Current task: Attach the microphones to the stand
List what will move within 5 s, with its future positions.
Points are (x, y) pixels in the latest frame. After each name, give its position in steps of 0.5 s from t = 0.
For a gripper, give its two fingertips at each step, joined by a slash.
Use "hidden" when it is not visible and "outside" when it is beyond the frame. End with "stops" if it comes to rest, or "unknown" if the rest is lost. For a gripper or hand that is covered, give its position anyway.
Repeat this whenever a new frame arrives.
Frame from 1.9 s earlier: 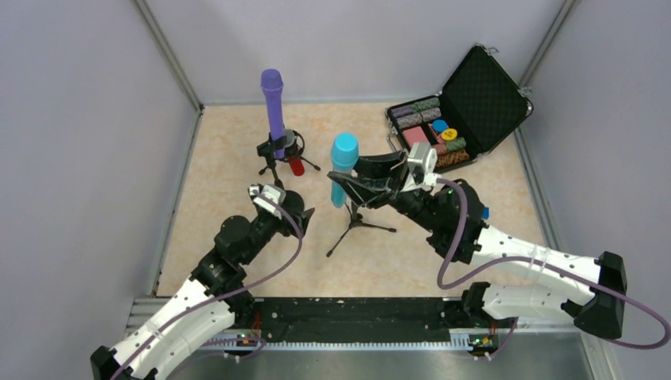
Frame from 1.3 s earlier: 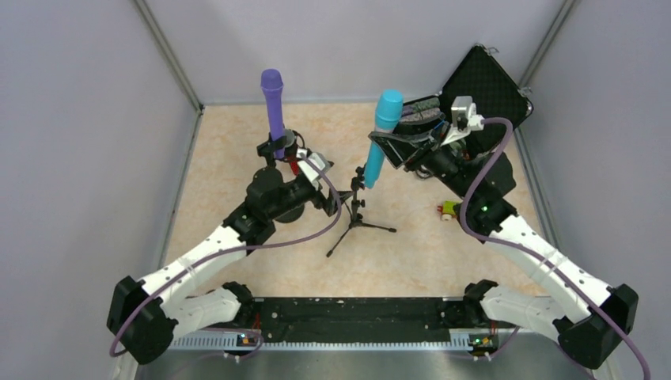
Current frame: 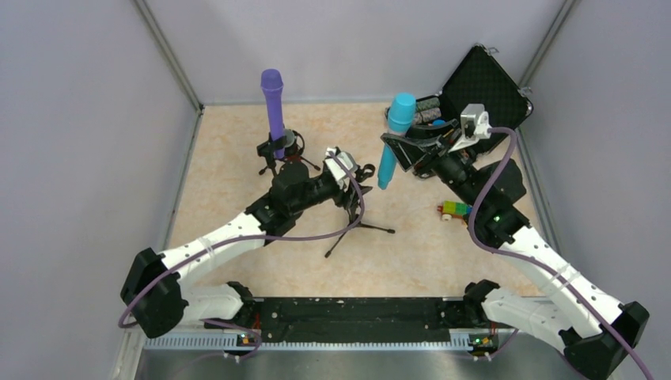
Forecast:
blue microphone: (397, 136) (394, 144) (396, 150) (392, 154) (387, 157) (383, 160) stops
black tripod microphone stand: (356, 214) (354, 221) (350, 229) stops
robot's left gripper: (360, 168)/(371, 186) (360, 177)/(368, 196) (358, 189)/(363, 210) (357, 192)/(362, 214) stops
robot's right gripper: (385, 132)/(392, 124) (383, 141)/(390, 133) (384, 150)/(390, 140) (376, 153)/(381, 144) (373, 158)/(378, 148) (372, 161)/(376, 151) (367, 165)/(372, 155) (366, 169)/(372, 159) (365, 168)/(371, 158) (350, 191)/(366, 163) (356, 191)/(373, 161)

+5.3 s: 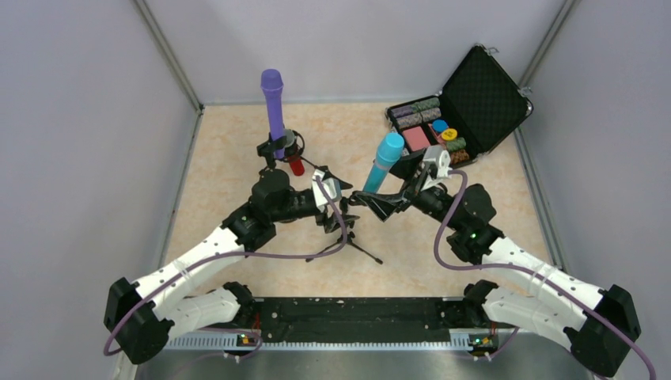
blue microphone: (385, 164) (385, 164) (385, 164) (384, 164) (381, 166) (378, 171) (375, 176) stops
robot's left gripper: (352, 187)/(360, 216) (346, 176)/(355, 204) (353, 184)/(355, 191) (354, 190)/(356, 195) (355, 195)/(355, 197) (353, 203)/(353, 204) (354, 212)/(354, 212) (351, 207)/(354, 213) (338, 187)/(355, 213) (318, 172)/(343, 193) (293, 189)/(321, 202)
robot's right gripper: (356, 191)/(373, 161) (356, 191)/(373, 161) (358, 190)/(375, 161) (358, 189)/(375, 160) (358, 188)/(376, 160) (358, 190)/(375, 163) (358, 192)/(375, 165) (358, 192)/(376, 165) (359, 193)/(377, 166) (363, 200)/(382, 174) (378, 222)/(398, 202)

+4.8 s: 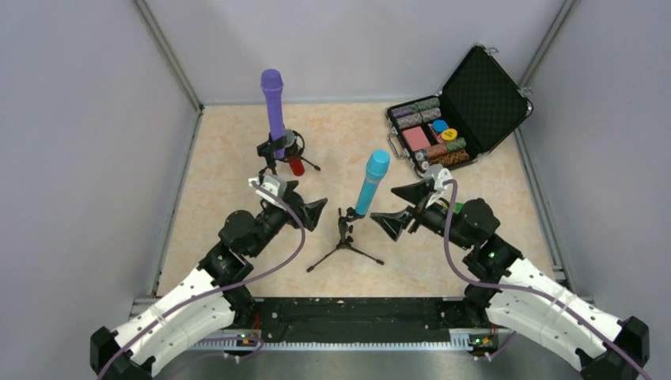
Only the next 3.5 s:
robot's left gripper: (299, 182)/(326, 198) (283, 202)/(312, 214) (253, 201)/(282, 201) (246, 193)/(274, 193) (232, 186)/(261, 184) (228, 185)/(256, 181) stops
robot's right gripper: (371, 213)/(390, 190) (384, 226)/(408, 211) (399, 197)/(424, 194) (414, 183)/(441, 181) (442, 193)/(473, 195) (445, 189)/(476, 191) (451, 182)/(482, 186) (452, 182)/(483, 186)

